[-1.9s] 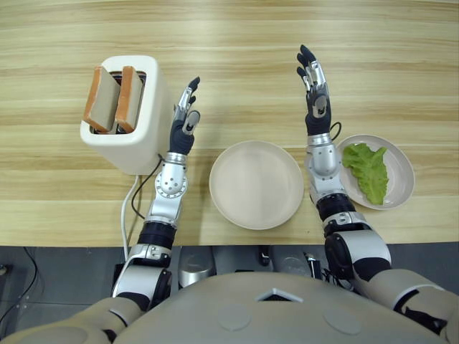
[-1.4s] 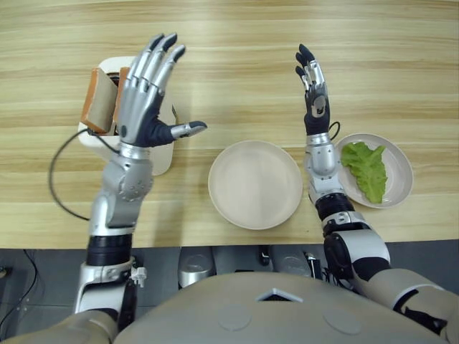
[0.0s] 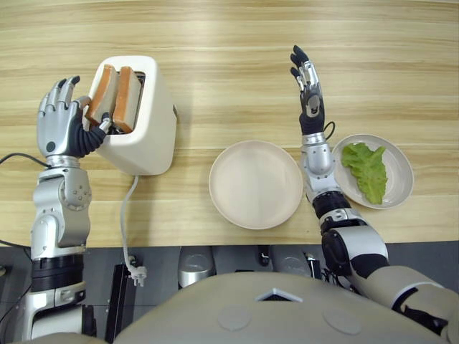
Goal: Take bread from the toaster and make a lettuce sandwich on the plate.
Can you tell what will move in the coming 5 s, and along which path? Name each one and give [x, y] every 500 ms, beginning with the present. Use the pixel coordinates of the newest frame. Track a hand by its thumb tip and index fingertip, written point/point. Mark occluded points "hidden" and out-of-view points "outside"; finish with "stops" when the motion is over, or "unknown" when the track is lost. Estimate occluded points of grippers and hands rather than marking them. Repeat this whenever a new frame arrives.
slice of bread: [106, 100] [102, 92] [80, 18] [261, 123] [260, 162] [261, 179] stops
green lettuce leaf: [367, 171] [367, 171] [367, 171] [367, 171] [367, 171] [367, 171] [367, 171] [367, 171] [368, 169] [369, 165] [370, 161]
left robot hand: [107, 116]/[90, 100] [99, 102]/[82, 87] [56, 6]/[34, 1] [241, 113]/[234, 95] [247, 152]/[241, 136] [246, 158]/[241, 133] [240, 143]/[231, 103] [235, 137]/[221, 94] [237, 140]/[222, 104] [235, 140]/[220, 106] [233, 140]/[219, 107]
right robot hand: [313, 98]/[295, 46] [309, 100]/[290, 47] [315, 98]/[301, 42] [409, 63]/[416, 1] [405, 74]/[414, 19] [407, 80]/[417, 27] [401, 97]/[418, 45] [375, 143]/[399, 96] [358, 173]/[375, 134] [363, 172]/[374, 144] [368, 171]/[372, 153]

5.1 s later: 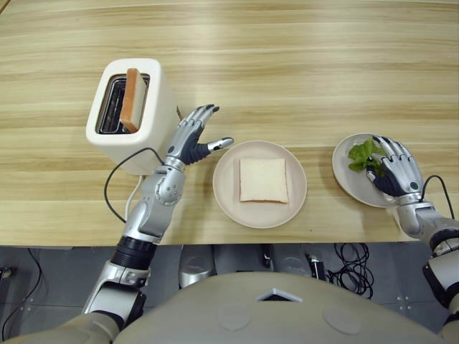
green lettuce leaf: [370, 161] [356, 127] [289, 135] [267, 152] [261, 168] [256, 177] [254, 174] [252, 172] [251, 172] [252, 173] [258, 176]
left robot hand: [233, 140]/[219, 107] [234, 138]/[219, 105] [234, 134]/[219, 101] [233, 134]/[218, 102] [232, 135]/[217, 103] [230, 135]/[215, 104] [228, 134]/[212, 103] stops
right robot hand: [369, 171]/[372, 155] [359, 136]/[360, 120] [295, 141]/[289, 127] [273, 160]/[266, 146] [267, 180]/[259, 165] [263, 192]/[253, 171] [264, 190]/[251, 156] [264, 190]/[249, 147] [259, 189]/[250, 161] [266, 180]/[257, 165] [274, 182]/[265, 167]

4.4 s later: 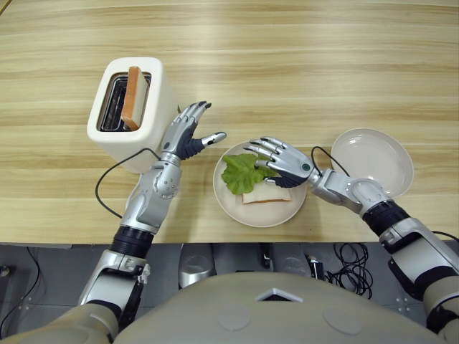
slice of bread: [135, 101] [135, 101] [135, 101] [135, 101] [135, 101] [135, 101] [135, 101] [132, 97] [157, 107] [200, 128] [243, 149]
green lettuce leaf: [251, 173] [257, 176] [262, 179] [267, 181] stops
left robot hand: [226, 134]/[211, 104] [226, 134]/[211, 104] [225, 134]/[210, 104] [225, 133]/[210, 102] [227, 129]/[209, 86] [213, 121]/[188, 67] [163, 115]/[125, 72] [140, 113]/[113, 91] [156, 116]/[140, 102] [193, 125]/[181, 113] [231, 135]/[222, 124]
right robot hand: [265, 179]/[255, 165] [273, 181]/[263, 167] [281, 184]/[271, 169] [287, 184]/[277, 165] [285, 176]/[276, 139] [282, 169]/[273, 117] [291, 146]/[292, 88] [300, 132]/[308, 71] [300, 145]/[302, 83] [300, 167]/[293, 100] [300, 188]/[283, 117]

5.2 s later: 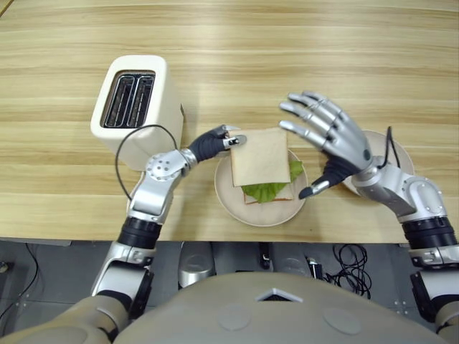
slice of bread: [264, 181] [264, 181] [264, 181] [264, 181] [264, 181] [264, 181] [266, 182] [266, 183] [264, 171] [259, 142] [256, 119]
slice of bread: [260, 157] [268, 166] [265, 171] [266, 172] [266, 174] [268, 172] [270, 172] [270, 172] [269, 160] [264, 130] [261, 106]
green lettuce leaf: [267, 180] [267, 180] [267, 181] [267, 181] [267, 182] [268, 181] [269, 182] [270, 182] [268, 170] [264, 141] [261, 116]
round beige plate: [260, 183] [260, 183] [258, 183] [258, 183] [258, 183] [258, 183] [259, 184] [260, 184] [258, 171] [256, 139] [254, 113]
left robot hand: [246, 139]/[239, 128] [255, 150]/[245, 140] [252, 155]/[246, 145] [251, 138]/[243, 119] [250, 121]/[240, 92] [228, 82]/[227, 72] [208, 151]/[213, 142] [213, 212]/[217, 202] [217, 212]/[221, 203] [229, 182]/[232, 173] [233, 152]/[238, 140]
right robot hand: [300, 196]/[280, 124] [290, 228]/[255, 173] [285, 226]/[252, 182] [285, 225]/[254, 183] [284, 224]/[255, 184] [278, 171]/[275, 165] [302, 178]/[298, 173] [309, 207]/[304, 200] [299, 214]/[294, 206] [283, 184]/[279, 175] [278, 154]/[269, 141]

